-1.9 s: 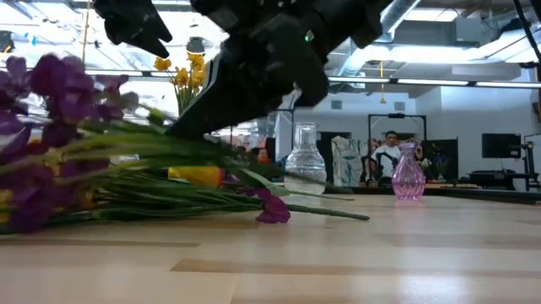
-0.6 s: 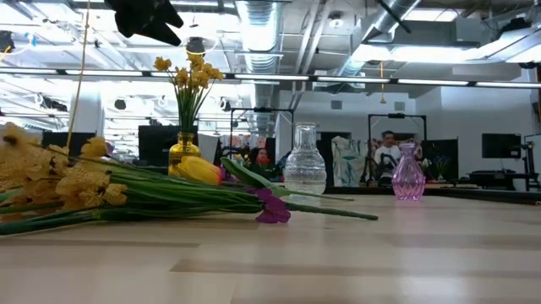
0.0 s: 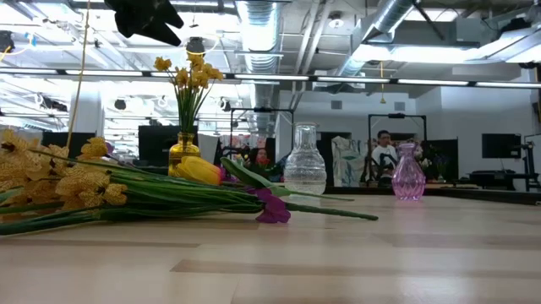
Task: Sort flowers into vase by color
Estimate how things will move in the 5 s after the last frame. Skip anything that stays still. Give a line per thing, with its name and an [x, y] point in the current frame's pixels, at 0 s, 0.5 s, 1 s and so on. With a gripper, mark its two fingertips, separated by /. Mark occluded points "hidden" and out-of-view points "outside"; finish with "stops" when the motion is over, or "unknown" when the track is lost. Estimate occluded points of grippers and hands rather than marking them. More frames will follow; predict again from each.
purple flower bunch: hidden [380, 21] [380, 33] [377, 53] [373, 70] [371, 79] [370, 82] [369, 82] [369, 82] [368, 89] [372, 101]
robot's left gripper: [180, 43]/[183, 28] [184, 54]/[188, 42] [199, 65]/[204, 55] [208, 59]/[215, 46] stops
robot's right gripper: outside outside [386, 27]/[386, 27] [382, 47]/[382, 47] [375, 61]/[376, 61] [374, 68]/[375, 68] [373, 72]/[374, 72] [372, 72]/[374, 72] [372, 72]/[374, 72] [371, 80]/[374, 80] [371, 86]/[374, 86]

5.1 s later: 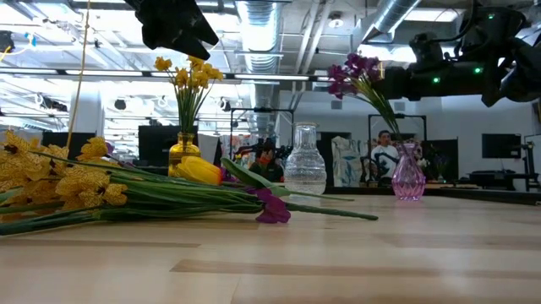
purple flower bunch: [373, 104] [371, 107] [370, 103] [379, 101] [385, 99] [380, 101] stops
robot's left gripper: [209, 57]/[217, 44] [209, 57]/[217, 44] [209, 57]/[217, 44] [209, 57]/[217, 44] [209, 57]/[217, 44] [209, 57]/[217, 44] [209, 57]/[217, 44] [209, 57]/[217, 44] [209, 57]/[216, 44] [209, 58]/[214, 43] [198, 44]/[192, 14]
robot's right gripper: [371, 86]/[374, 86] [367, 96]/[377, 95] [364, 95]/[375, 93] [375, 98]/[388, 93] [385, 99]/[400, 94] [393, 96]/[408, 90] [396, 59]/[411, 55] [400, 16]/[411, 15] outside outside outside/[326, 6]

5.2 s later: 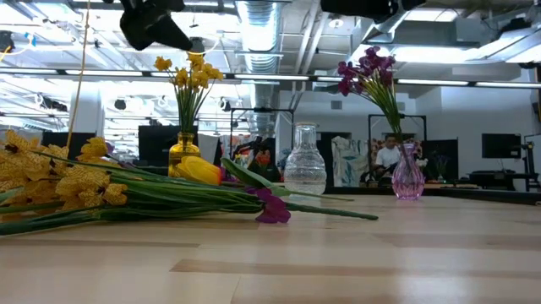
yellow flower bunch: [155, 182] [155, 182] [155, 182] [152, 186] [157, 171] [192, 119] [245, 75] [277, 71] [295, 61] [308, 51] [315, 46]
yellow tulip: [114, 193] [114, 193] [114, 193] [114, 193] [117, 193] [135, 196] [156, 199] stops
purple flower bunch: [156, 208] [156, 208] [156, 208] [157, 208] [157, 208] [166, 210] [182, 215] stops
robot's left gripper: [190, 49]/[182, 14] [174, 131]/[157, 116] [163, 182]/[140, 183] [147, 188]/[133, 189] [140, 184]/[139, 184] [174, 96]/[173, 95] [207, 61]/[206, 60] [240, 62]/[240, 61] [273, 53]/[273, 52] [286, 44]/[286, 43] [298, 33]/[298, 32]
robot's right gripper: outside/[323, 10] [325, 1]/[320, 13] [325, 2]/[321, 14] [325, 2]/[321, 14] [325, 0]/[321, 15] outside/[322, 11] outside/[324, 11] outside/[324, 12] [323, 19]/[318, 34] [335, 45]/[329, 57] [336, 57]/[334, 59]

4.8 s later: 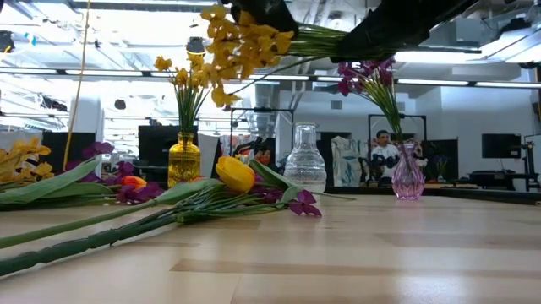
yellow flower bunch: [314, 46] [316, 45] [317, 43] [325, 38] [333, 32] [317, 13] [285, 3] [280, 3] [280, 3] [277, 4] [261, 3]
robot's left gripper: [296, 35]/[296, 34] [300, 33]/[300, 31] [283, 14]/[281, 8] outside [199, 26]/[200, 16] [229, 24]/[231, 8] [272, 23]/[280, 8] outside [296, 1]/outside outside [291, 1]/[291, 1]
robot's right gripper: [337, 54]/[333, 61] [335, 57]/[334, 58] [324, 53]/[324, 55] [314, 54]/[314, 56] [341, 39]/[341, 41] [318, 25]/[318, 27] [285, 20]/[286, 22] [277, 25]/[278, 27] [277, 27]/[277, 29] [277, 27]/[277, 30] [275, 22]/[278, 37]

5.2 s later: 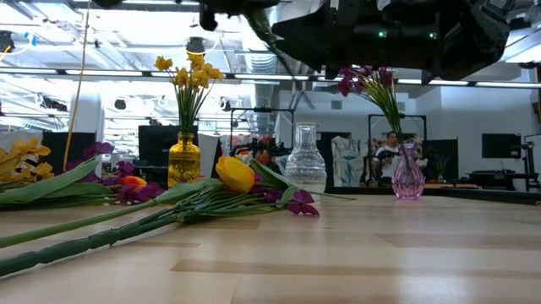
yellow flower bunch: [251, 2] [208, 3] [183, 12] [183, 32] [183, 53] [183, 61] [185, 59] [184, 53] [187, 68] [190, 79] [191, 86]
robot's left gripper: [276, 0]/[276, 0] [223, 1]/[223, 1] [202, 21]/[202, 21] [200, 49]/[200, 49] [200, 61]/[200, 61] [198, 68]/[198, 68] [200, 65]/[200, 65] [200, 59]/[200, 59] [199, 73]/[199, 73] [202, 83]/[202, 83] [202, 82]/[202, 82]
robot's right gripper: [274, 29]/[277, 45] [273, 37]/[276, 52] [273, 44]/[276, 58] stops

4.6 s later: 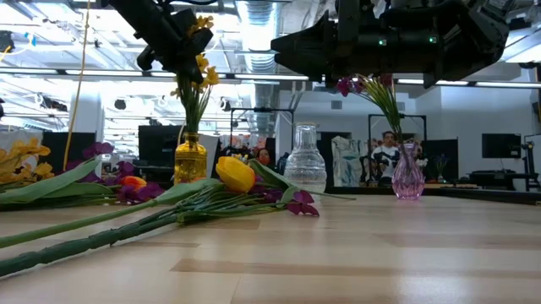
yellow flower bunch: [191, 81] [191, 87] [192, 93] [195, 97] [199, 101] [202, 103] [203, 103] [201, 101] [197, 99] [196, 98] [200, 99]
robot's left gripper: [202, 83]/[202, 83] [202, 82]/[202, 82] [202, 90]/[202, 90] [207, 108]/[207, 108] [207, 110]/[209, 110] [206, 110]/[215, 110] [203, 113]/[212, 113] [196, 109]/[204, 109] [189, 105]/[197, 104] [186, 108]/[193, 107] [181, 110]/[191, 109]

